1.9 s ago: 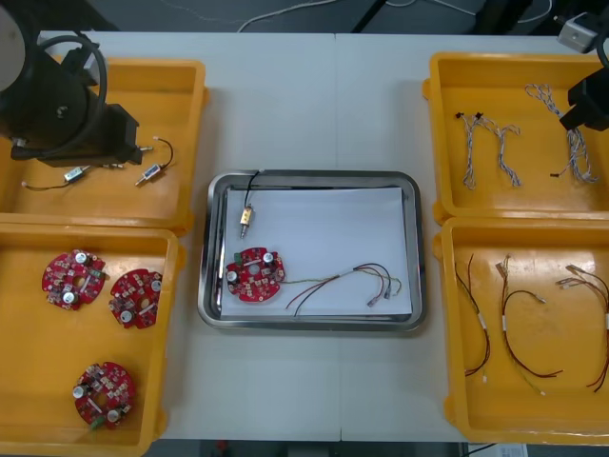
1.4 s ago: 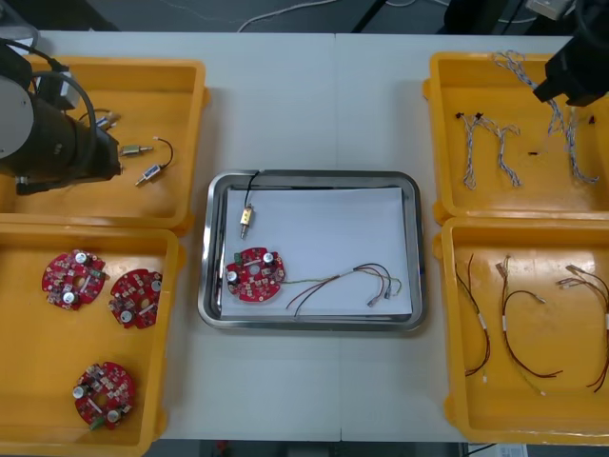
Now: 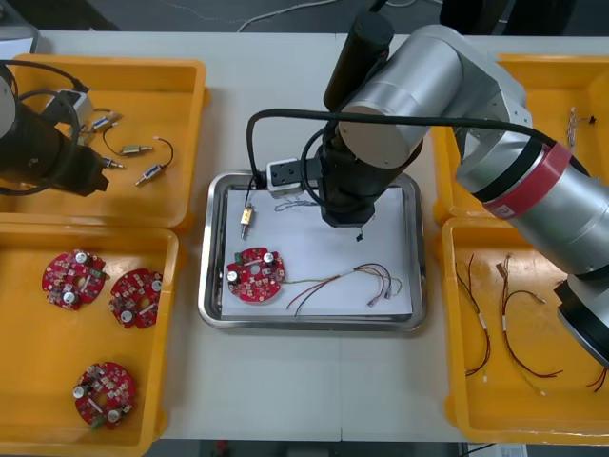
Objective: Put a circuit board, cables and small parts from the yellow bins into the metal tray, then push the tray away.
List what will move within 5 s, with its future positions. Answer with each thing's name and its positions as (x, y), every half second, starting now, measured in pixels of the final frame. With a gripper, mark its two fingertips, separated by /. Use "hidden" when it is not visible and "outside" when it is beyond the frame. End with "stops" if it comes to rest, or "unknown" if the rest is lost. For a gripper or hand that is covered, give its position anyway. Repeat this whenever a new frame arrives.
white twisted cable: (324, 207) (335, 221) (343, 232) stops
small solenoid with black lead: hidden hidden (72, 175) (72, 175) (72, 175) (72, 175) (72, 175) (65, 176) (58, 165) (81, 137) (136, 155)
robot's left gripper: (104, 185)/(75, 179) (86, 176)/(62, 163) (87, 179)/(67, 164) (88, 183)/(73, 163) (89, 180)/(74, 162) (85, 188)/(75, 176) (83, 185)/(78, 180) (75, 188)/(71, 183) (68, 168)/(63, 163) (83, 135)/(75, 130) (161, 144)/(152, 143)
robot's right gripper: (327, 206)/(327, 206) (338, 229)/(338, 228) (345, 247)/(339, 221) (364, 227)/(358, 200) (375, 201)/(383, 173) (401, 187)/(425, 166) (463, 161)/(493, 150) (536, 185)/(570, 185) (566, 217)/(603, 219) (581, 242)/outside (580, 246)/outside

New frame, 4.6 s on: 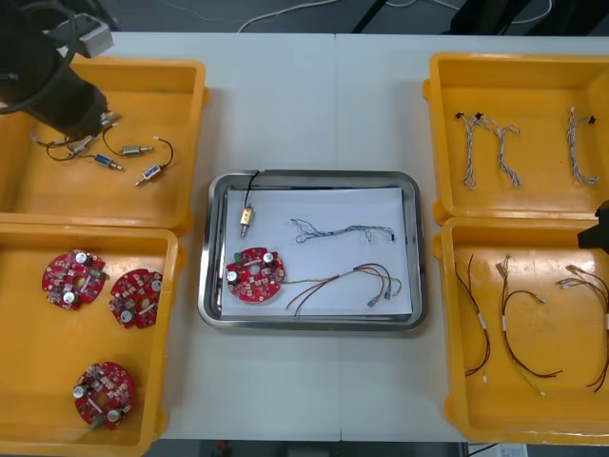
small solenoid with black lead: (88, 131) (148, 161) (209, 191) (258, 215) (261, 211) hidden hidden hidden hidden (263, 216) (263, 216)
robot's left gripper: (96, 131)/(88, 127) (178, 153)/(169, 152) (233, 198)/(224, 199) (269, 218)/(260, 217) (267, 212)/(259, 212) (271, 223)/(263, 223) (274, 221)/(261, 221) (283, 221)/(254, 220) (271, 209)/(239, 210) (206, 169)/(171, 171) (135, 173)/(100, 176)
robot's right gripper: (580, 244)/outside (579, 246)/outside (579, 246)/outside (578, 246)/outside (576, 247)/outside (575, 248)/outside (575, 248)/outside (575, 247)/outside (568, 243)/(605, 242) (532, 258)/(565, 253) (461, 287)/(487, 266)

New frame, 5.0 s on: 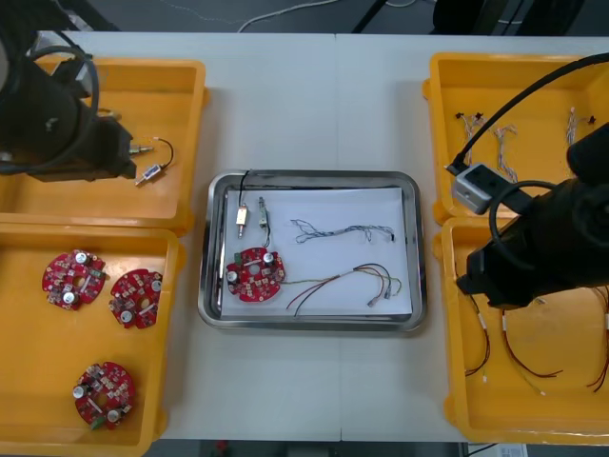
white twisted cable: (343, 231) (343, 231) (343, 231) (343, 231) (343, 231) (343, 231) (335, 228) (327, 200) (331, 177) (334, 153) (334, 129)
small solenoid with black lead: (263, 216) (263, 216) (263, 216) (263, 216) (263, 216) (263, 216) (255, 217) (250, 189) (256, 166) (261, 143) (264, 117)
small solenoid with black lead: (242, 214) (242, 214) (242, 214) (242, 214) (242, 214) (242, 214) (234, 216) (229, 189) (235, 164) (241, 139) (245, 114)
paper-lined metal tray: (312, 249) (312, 249) (312, 249) (312, 249) (312, 249) (312, 249) (306, 248) (302, 218) (305, 193) (308, 168) (308, 141)
round red circuit board: (255, 274) (255, 274) (255, 274) (255, 274) (255, 274) (255, 274) (250, 275) (245, 245) (249, 219) (254, 193) (255, 165)
multicoloured wire harness: (344, 285) (344, 285) (344, 285) hidden hidden (344, 285) (338, 282) (332, 250) hidden hidden hidden
robot's left gripper: (135, 173)/(100, 176) (78, 207)/(43, 206) (63, 213)/(29, 215) (53, 213)/(17, 216) (50, 213)/(15, 216) (50, 214)/(14, 217) (49, 220)/(13, 223) stops
robot's right gripper: (461, 287)/(487, 266) (396, 298)/(414, 267) (349, 301)/(359, 269) (324, 336)/(325, 301) (313, 348)/(312, 315) (314, 347)/(312, 320) (310, 329)/(310, 318) (303, 295)/(303, 285) (310, 268)/(310, 259) (311, 239)/(311, 231) (305, 209)/(306, 202)

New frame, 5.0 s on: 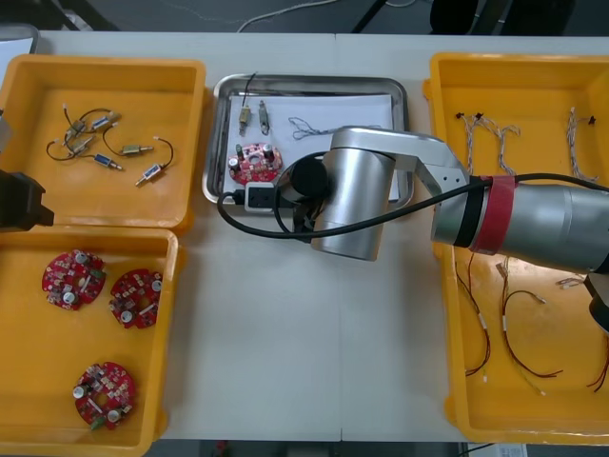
white twisted cable: (334, 129) (336, 109) (340, 93) (344, 83) (347, 74) stops
small solenoid with black lead: (264, 117) (267, 97) (270, 81) (276, 70) (280, 62) stops
small solenoid with black lead: (245, 114) (248, 93) (252, 76) (257, 65) (261, 57) stops
paper-lined metal tray: (308, 141) (309, 119) (312, 102) (316, 92) (320, 85) stops
round red circuit board: (255, 165) (257, 142) (261, 124) (266, 113) (270, 104) stops
robot's right gripper: (305, 209)/(306, 202) (303, 183)/(303, 176) (307, 158)/(308, 151) (315, 141)/(315, 135) (314, 151)/(315, 122) (310, 169)/(310, 139) (316, 190)/(326, 159) (357, 214)/(376, 185) (444, 227)/(474, 209) (502, 234)/(539, 229) (547, 234)/(587, 234)

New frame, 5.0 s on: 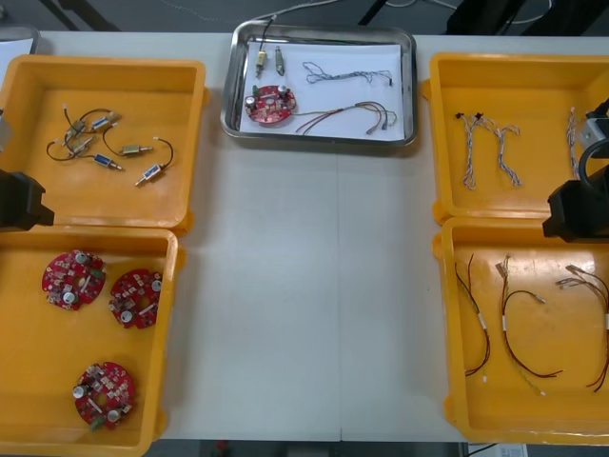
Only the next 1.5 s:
robot's right gripper: (547, 234)/(587, 234) (567, 237)/(606, 236) (577, 246)/outside (570, 248)/(607, 249)

